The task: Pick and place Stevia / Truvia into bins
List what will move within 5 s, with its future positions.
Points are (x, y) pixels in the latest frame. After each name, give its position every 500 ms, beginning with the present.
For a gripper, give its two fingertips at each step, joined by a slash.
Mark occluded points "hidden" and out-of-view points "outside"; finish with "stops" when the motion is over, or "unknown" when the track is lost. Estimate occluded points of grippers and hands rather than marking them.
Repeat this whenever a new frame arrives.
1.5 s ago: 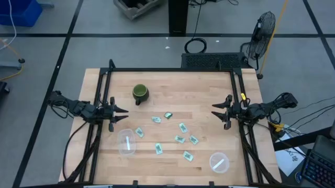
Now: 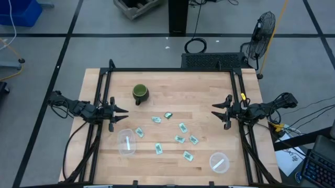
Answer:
green sweetener packet: (194, 140) (194, 140) (194, 140) (194, 140) (194, 140) (194, 140) (194, 140) (194, 140) (194, 139) (197, 136) (200, 142)
robot's left gripper: (128, 112)/(128, 116) (127, 104)/(128, 108) stops
robot's right gripper: (212, 111)/(212, 106) (213, 109)/(213, 105) (215, 121)/(212, 115) (194, 139)/(194, 133) (194, 152)/(192, 147) (194, 146)/(193, 141) (195, 145)/(194, 140) (195, 141)/(194, 138) (196, 138)/(196, 138) (195, 138)/(195, 138) (197, 143)/(197, 143)

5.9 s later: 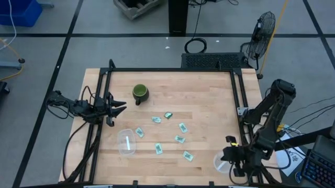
robot's left gripper: (126, 103)/(126, 107) (126, 103)/(126, 107) (126, 103)/(126, 107) (127, 105)/(127, 109) (139, 108)/(139, 112) (158, 117)/(158, 121) (157, 118)/(158, 121) (157, 118)/(159, 125) (157, 118)/(158, 123) (157, 120)/(158, 121) (158, 120)/(158, 120)
robot's right gripper: (221, 160)/(221, 160) (222, 162)/(222, 162) (218, 163)/(218, 161) (199, 158)/(198, 155) (192, 146)/(191, 143) stops

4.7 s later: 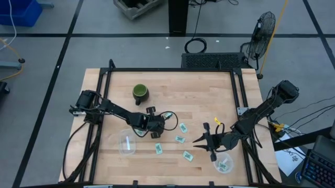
robot's left gripper: (158, 120)/(158, 120) (156, 121)/(156, 121) (145, 141)/(145, 141) (129, 144)/(129, 144) (128, 141)/(129, 143) (141, 132)/(143, 136) (162, 132)/(162, 137) (164, 135)/(163, 140) stops
robot's right gripper: (193, 146)/(193, 143) (193, 146)/(193, 143) (193, 146)/(192, 143) (193, 146)/(192, 143) (193, 146)/(192, 143) (192, 146)/(192, 143) (185, 141)/(184, 136) (183, 145)/(181, 138) (183, 142)/(182, 136) (183, 140)/(183, 138) (183, 139)/(183, 139)

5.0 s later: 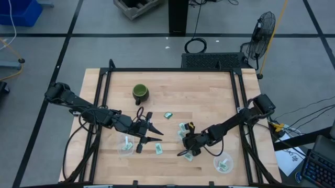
green sweetener packet: (182, 135) (186, 141) (207, 154) (220, 162) stops
robot's left gripper: (164, 135)/(162, 140) (163, 135)/(162, 140) (163, 134)/(162, 139) (164, 133)/(162, 139) (164, 133)/(163, 138) (164, 132)/(163, 138) (161, 120)/(162, 124) (163, 114)/(165, 118) (167, 113)/(168, 117) (167, 113)/(168, 121) (167, 112)/(168, 120)
robot's right gripper: (183, 139)/(183, 139) (188, 144)/(188, 144) (212, 157)/(212, 157) (225, 166)/(225, 166) (225, 163)/(225, 163) (222, 165)/(221, 162) (207, 156)/(206, 152) (195, 142)/(194, 137) (194, 139)/(194, 135) stops

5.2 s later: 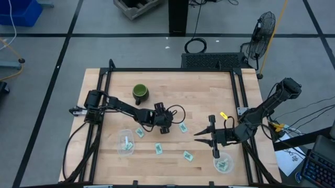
robot's left gripper: (167, 112)/(168, 119) (167, 115)/(168, 117) (167, 116)/(167, 117) (153, 139)/(154, 140) (129, 146)/(129, 146) (125, 141)/(126, 142) (123, 138)/(124, 139) (141, 131)/(144, 135) (158, 116)/(161, 125) stops
robot's right gripper: (194, 139)/(194, 135) (194, 139)/(194, 135) (194, 139)/(194, 136) (194, 139)/(194, 136) (194, 139)/(194, 135) (194, 139)/(194, 135) (194, 139)/(194, 135) (187, 138)/(187, 134) (180, 131)/(180, 124) (183, 134)/(183, 129) (184, 132)/(184, 129)

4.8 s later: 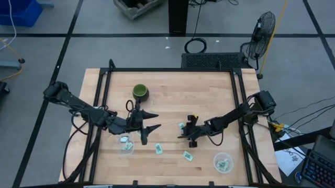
green sweetener packet: (183, 127) (182, 127) (182, 129) (185, 136) (198, 144) (211, 152) (222, 160) (224, 163) stops
robot's left gripper: (159, 116)/(161, 125) (159, 116)/(161, 125) (159, 116)/(161, 125) (159, 116)/(161, 125) (159, 116)/(161, 125) (159, 116)/(161, 125) (158, 116)/(161, 125) (158, 116)/(160, 125) (156, 124)/(158, 132) (146, 129)/(149, 136) (142, 129)/(145, 135)
robot's right gripper: (183, 133)/(183, 128) (185, 131)/(185, 129) (184, 131)/(184, 131) (185, 136)/(185, 136) (201, 150)/(201, 150) (220, 158)/(220, 158) (222, 159)/(222, 158) (222, 160)/(221, 158) (210, 157)/(208, 152) (203, 149)/(202, 145) (204, 148)/(203, 144)

